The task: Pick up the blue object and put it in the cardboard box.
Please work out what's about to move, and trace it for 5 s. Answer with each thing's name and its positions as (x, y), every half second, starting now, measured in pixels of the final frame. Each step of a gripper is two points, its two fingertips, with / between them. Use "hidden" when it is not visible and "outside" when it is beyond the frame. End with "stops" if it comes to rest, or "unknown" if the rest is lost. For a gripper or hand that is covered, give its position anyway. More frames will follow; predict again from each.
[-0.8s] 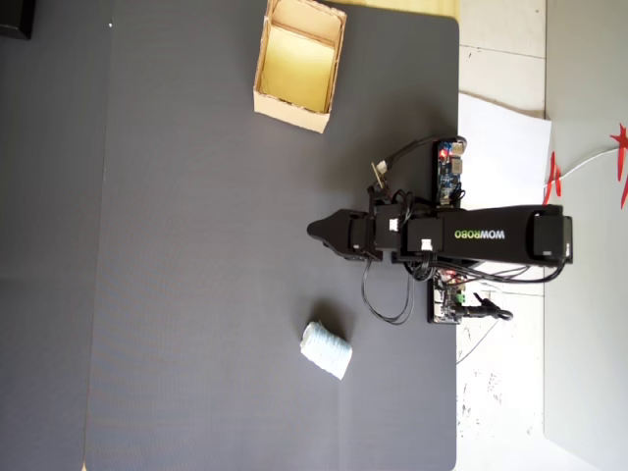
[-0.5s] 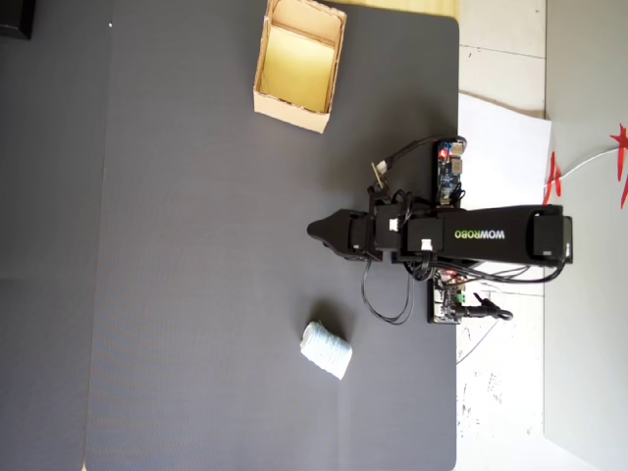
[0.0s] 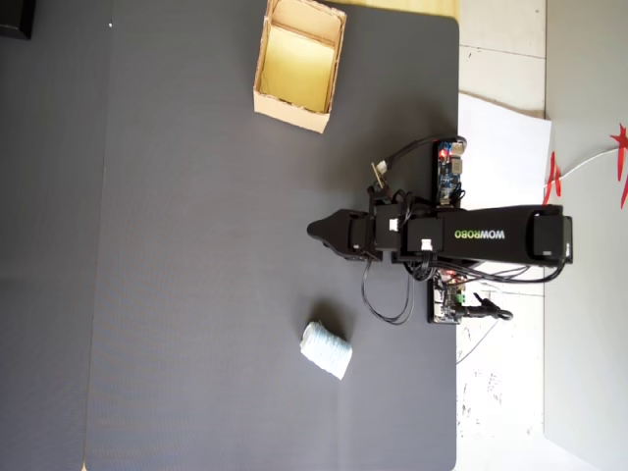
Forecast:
black robot gripper: (308, 230)/(318, 233) (308, 230)/(318, 233) (308, 230)/(318, 233) (308, 230)/(318, 233) (308, 232)/(318, 235) (309, 254)/(319, 254) (316, 292)/(326, 290) (314, 322)/(332, 314) (316, 348)/(340, 331) (318, 362)/(340, 341) (315, 370)/(335, 348)

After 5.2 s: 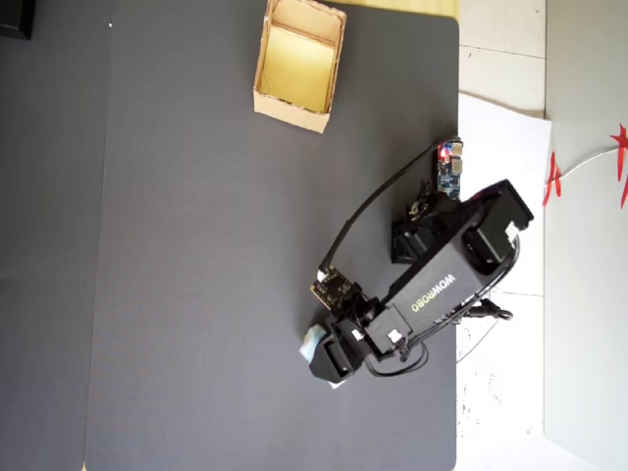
light blue spool of twine: (326, 356) (321, 338) (306, 303) (302, 236) (302, 161) (302, 86) (297, 73) (291, 59) (289, 54) stops
black robot gripper: (313, 373)/(334, 350) (306, 351)/(328, 336) (288, 306)/(313, 302) (288, 229)/(308, 238) (293, 144)/(307, 168) (298, 60)/(306, 97) (300, 50)/(306, 91) (301, 39)/(305, 84) (291, 103)/(300, 138) (290, 190)/(305, 210) (302, 222)/(315, 231)

